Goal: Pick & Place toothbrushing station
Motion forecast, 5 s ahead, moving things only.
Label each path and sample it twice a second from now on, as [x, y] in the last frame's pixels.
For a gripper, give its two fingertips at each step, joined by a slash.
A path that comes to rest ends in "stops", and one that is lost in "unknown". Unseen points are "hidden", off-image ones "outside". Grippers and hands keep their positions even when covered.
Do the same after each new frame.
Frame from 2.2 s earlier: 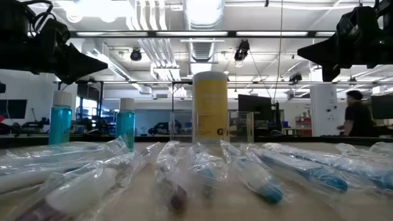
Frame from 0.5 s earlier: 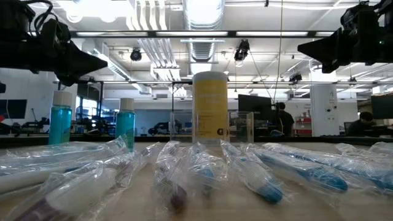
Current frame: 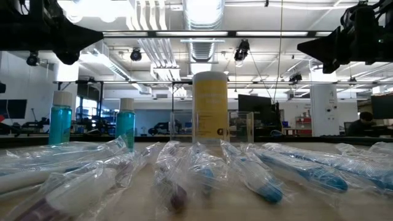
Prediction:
robot's left gripper: [103, 41]/[102, 41] [104, 33]/[104, 32] [110, 37]/[110, 37] [129, 31]/[129, 28] [122, 63]/[128, 56] [125, 77]/[132, 75] [116, 88]/[127, 87] [122, 100]/[133, 98] [119, 104]/[130, 103] [121, 108]/[132, 107] [123, 108]/[130, 108]
robot's right gripper: [296, 48]/[296, 48] [295, 52]/[295, 52] [295, 57]/[295, 57] stops

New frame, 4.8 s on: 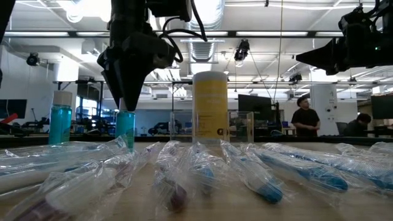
small blue mouthwash bottle: [125, 125] [126, 125] [124, 114] [128, 45] [108, 42] [129, 39] [126, 41] [135, 24] [165, 18] [193, 48] [204, 87]
robot's left gripper: [123, 108]/[131, 108] [126, 108]/[129, 108] [127, 91]/[127, 89] [121, 33]/[119, 29] [100, 35]/[98, 31] [115, 33]/[112, 28] [110, 42]/[107, 37] [118, 16]/[117, 11] [157, 0]/outside [186, 41]/[182, 40] [198, 75]/[193, 75]

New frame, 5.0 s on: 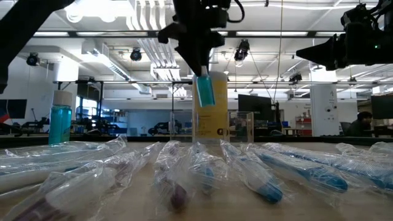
small blue mouthwash bottle: [204, 87] [205, 106] [206, 116] [205, 120] [204, 124] stops
robot's left gripper: [198, 75]/[193, 75] [201, 88]/[196, 89] [200, 104]/[196, 104] [200, 107]/[197, 107] [197, 112]/[194, 113] [200, 111]/[194, 112] [195, 96]/[190, 96] [177, 84]/[177, 84] [149, 103]/[149, 103] [150, 113]/[151, 113] [152, 123]/[152, 123]
robot's right gripper: [295, 54]/[295, 54] [295, 54]/[295, 54] [295, 54]/[295, 54] [295, 54]/[295, 54] [295, 54]/[295, 54] [295, 54]/[295, 54] [295, 54]/[295, 54] [295, 63]/[295, 63] [288, 75]/[288, 75] [258, 91]/[258, 91] [242, 117]/[242, 117]

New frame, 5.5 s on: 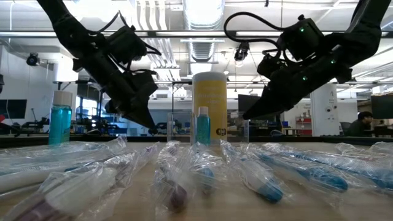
robot's left gripper: [153, 122]/[153, 122] [154, 122]/[154, 122] [148, 112]/[148, 112] [118, 55]/[118, 55] [86, 38]/[86, 38] [53, 30]/[53, 30] [42, 33]/[42, 33] [74, 56]/[72, 54] [90, 47]/[90, 45] [84, 55]/[89, 53] [58, 62]/[85, 58]
robot's right gripper: [242, 119]/[242, 119] [242, 119]/[242, 119] [240, 103]/[240, 103] [272, 45]/[272, 45] [282, 48]/[282, 48] [281, 50]/[281, 50] [281, 50]/[281, 50] [282, 52]/[282, 52] [282, 52]/[282, 52] [282, 53]/[282, 53] [283, 61]/[283, 61]

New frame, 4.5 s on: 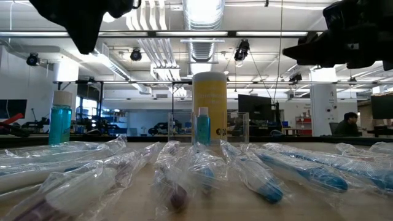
small blue mouthwash bottle: [60, 122] [60, 122] [60, 122] [60, 122] [61, 122] [63, 122] [67, 128] [71, 146] stops
robot's left gripper: [84, 55]/[89, 53] [58, 62]/[85, 58] [45, 90]/[76, 88] [51, 100]/[80, 98] [55, 106]/[79, 105] [58, 106]/[71, 105] [56, 111]/[64, 111] [59, 108]/[61, 107] [76, 114]/[63, 116] [77, 134]/[56, 142] [73, 147]/[51, 154]
robot's right gripper: [282, 53]/[282, 53] [283, 61]/[283, 61] stops

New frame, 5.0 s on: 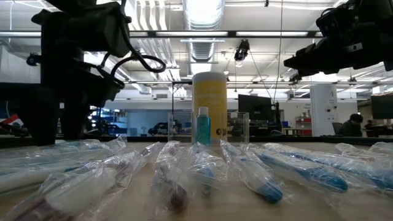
small blue mouthwash bottle: [74, 146] [84, 144] [108, 128] [133, 95] [143, 57] [150, 26] [152, 27] [153, 29] [157, 37] [160, 39] [159, 40]
robot's left gripper: [73, 147]/[51, 154] [79, 149]/[74, 151] [92, 141]/[89, 143] [144, 91]/[143, 91] [148, 60]/[148, 58] [155, 37]/[153, 34] [156, 43]/[154, 40] [157, 46]/[155, 43] [158, 54]/[156, 53] stops
robot's right gripper: [283, 63]/[283, 63] [283, 63]/[283, 63] [283, 63]/[283, 63] [282, 50]/[282, 50] [256, 20]/[254, 23] [213, 8]/[207, 10] outside/[167, 2] outside/[161, 2] [168, 10]/[164, 17] [170, 16]/[167, 24] [170, 17]/[167, 23]

